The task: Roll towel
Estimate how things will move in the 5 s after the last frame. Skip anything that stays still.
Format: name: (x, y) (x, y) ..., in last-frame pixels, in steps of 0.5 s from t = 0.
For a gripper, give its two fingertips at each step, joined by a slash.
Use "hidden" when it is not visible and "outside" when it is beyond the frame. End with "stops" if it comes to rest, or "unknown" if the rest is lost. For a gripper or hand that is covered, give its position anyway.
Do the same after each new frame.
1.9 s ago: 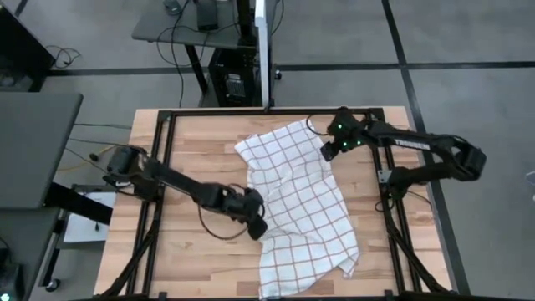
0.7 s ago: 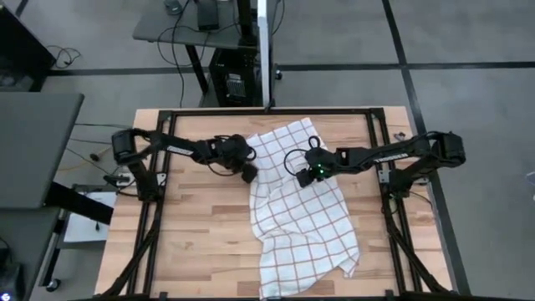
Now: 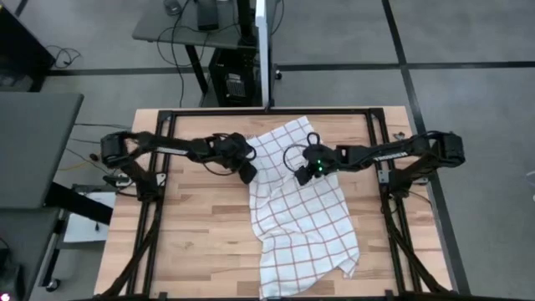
robot's left gripper: (254, 170)/(254, 171) (235, 173)/(235, 173) (235, 172)/(236, 172) (233, 152)/(238, 158) (235, 150)/(235, 159) (238, 152)/(237, 160) (247, 146)/(246, 153) (264, 141)/(264, 141) (294, 148)/(294, 149) (284, 143)/(284, 151) (259, 147)/(260, 153)
robot's right gripper: (294, 174)/(300, 171) (301, 159)/(307, 155) (310, 153)/(317, 150) (298, 179)/(303, 176) (297, 191)/(303, 187) (296, 188)/(302, 185) (296, 188)/(302, 185) (291, 188)/(296, 185) (311, 173)/(316, 170) (316, 177)/(322, 173) (313, 183)/(320, 179)

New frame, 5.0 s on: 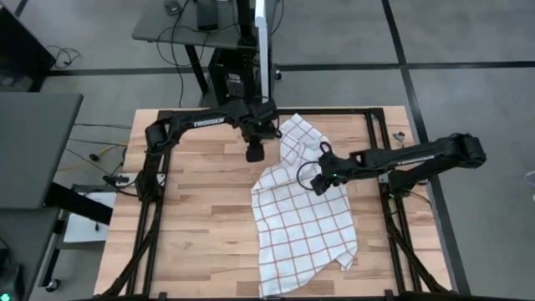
white checkered towel: (304, 210) (304, 210) (304, 213) (304, 214) (304, 214) (304, 214) (303, 213) (284, 202) (281, 198) (277, 196) (275, 195)
robot's left gripper: (259, 147)/(260, 153) (268, 166)/(266, 172) (284, 185)/(281, 191) (280, 178)/(278, 185) (277, 176)/(277, 182) (280, 192)/(279, 197) (263, 195)/(263, 195) (245, 167)/(245, 167) (239, 163)/(239, 163) (215, 149)/(215, 149) (203, 168)/(206, 172)
robot's right gripper: (313, 183)/(320, 179) (304, 192)/(311, 188) (298, 195)/(304, 191) (306, 194)/(312, 188) (305, 196)/(310, 190) (305, 196)/(310, 190) (311, 195)/(316, 189) (306, 200)/(310, 193) (315, 206)/(318, 197) (314, 207)/(316, 199) (313, 210)/(316, 202)

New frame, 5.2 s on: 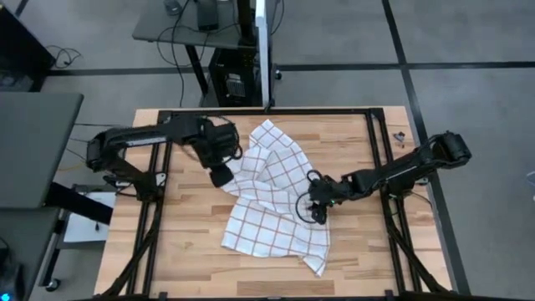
white checkered towel: (274, 196) (273, 196) (279, 201) (283, 207) stops
robot's left gripper: (220, 173)/(223, 178) (248, 222)/(251, 225) (245, 260)/(249, 262) (259, 249)/(263, 251) (275, 171)/(278, 173) (275, 159)/(276, 163) (255, 143)/(257, 146) (243, 121)/(246, 124) (239, 134)/(241, 138) (229, 202)/(234, 209) (236, 238)/(243, 242)
robot's right gripper: (306, 207)/(309, 200) (301, 184)/(306, 177) (322, 173)/(327, 166) (319, 169)/(324, 163) (309, 195)/(315, 190) (300, 219)/(308, 217) (308, 234)/(315, 232) (315, 237)/(322, 234) (313, 206)/(318, 200) (312, 211)/(315, 203) (316, 219)/(318, 210)

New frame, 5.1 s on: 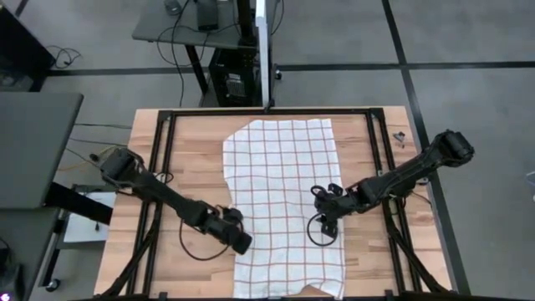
white checkered towel: (286, 207) (289, 205) (296, 201) (299, 200) (299, 200) (298, 200) (298, 200) (293, 201) (288, 202) stops
robot's left gripper: (240, 241)/(247, 245) (265, 240)/(266, 241) (299, 209)/(299, 209) (315, 214)/(318, 218) (291, 211)/(295, 219) (262, 215)/(269, 222) (274, 221)/(280, 226) (280, 230)/(280, 230) (258, 246)/(258, 246) (254, 229)/(254, 229) (258, 224)/(258, 224)
robot's right gripper: (316, 220)/(318, 211) (316, 218)/(318, 209) (330, 210)/(332, 201) (335, 208)/(337, 199) (335, 207)/(337, 198) (335, 206)/(337, 198) (335, 206)/(337, 197) (326, 209)/(327, 200) (306, 216)/(307, 207) (308, 244)/(309, 235) outside/(309, 295)

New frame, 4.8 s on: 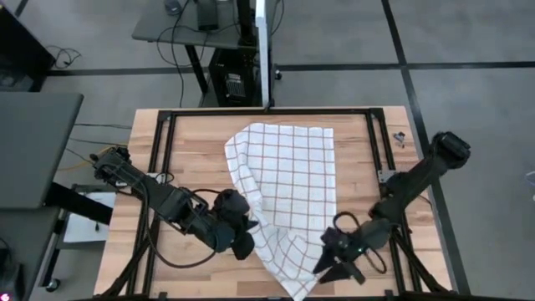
white checkered towel: (287, 202) (287, 202) (287, 202) (287, 202) (286, 202) (285, 199) (284, 196) (278, 194) (282, 197) (280, 202) (280, 209)
robot's left gripper: (258, 222)/(258, 222) (257, 228)/(257, 228) (257, 228)/(257, 228) (257, 228)/(257, 228) (257, 228)/(257, 228) (253, 224)/(253, 224) (237, 230)/(237, 230) (217, 242)/(217, 242) (225, 239)/(225, 239) (209, 282)/(209, 284) (191, 289)/outside
robot's right gripper: (316, 280)/(311, 272) outside/(306, 293) outside/(295, 294) (292, 298)/(294, 285) (300, 291)/(300, 287) (320, 287)/(320, 287) (339, 245)/(339, 245) (340, 226)/(340, 226) (344, 234)/(344, 234) (344, 235)/(344, 235) (342, 239)/(342, 239)

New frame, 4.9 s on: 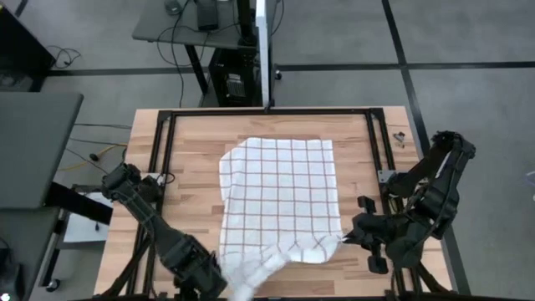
white checkered towel: (280, 208) (280, 214) (281, 216) (282, 217) (283, 218) (283, 217) (279, 198) (278, 196) stops
robot's left gripper: (189, 291)/outside (214, 280)/(215, 291) (241, 262)/(243, 272) (235, 242)/(237, 253) (241, 207)/(244, 215) (232, 184)/(236, 191) (226, 157)/(231, 163) (223, 124)/(229, 129) (233, 162)/(236, 167) (243, 205)/(243, 213) (247, 245)/(249, 253)
robot's right gripper: (343, 239)/(343, 239) (341, 243)/(341, 243) (335, 278)/(336, 277) (335, 288)/(341, 275) (310, 216)/(316, 206) (309, 199)/(316, 192) (304, 174)/(312, 170) (293, 182)/(300, 177) (291, 204)/(298, 198) (299, 231)/(304, 222) (310, 247)/(316, 238)

